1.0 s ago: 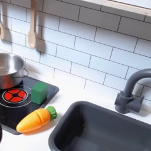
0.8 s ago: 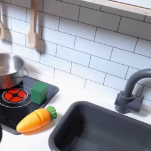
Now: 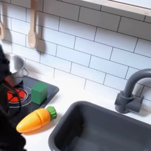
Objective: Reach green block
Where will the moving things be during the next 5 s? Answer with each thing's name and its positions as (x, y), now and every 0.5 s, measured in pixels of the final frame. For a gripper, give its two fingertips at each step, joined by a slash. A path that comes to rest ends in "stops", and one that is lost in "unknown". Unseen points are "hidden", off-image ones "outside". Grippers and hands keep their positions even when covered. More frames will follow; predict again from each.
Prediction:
gripper: outside outside/(21, 137) (6, 105)/(32, 114) (18, 90)/(41, 98) (22, 80)/(43, 86) (23, 74)/(43, 80) (25, 75)/(44, 82) (27, 79)/(44, 85) (28, 81)/(45, 87) (29, 82)/(45, 88) (29, 88)/(45, 94)

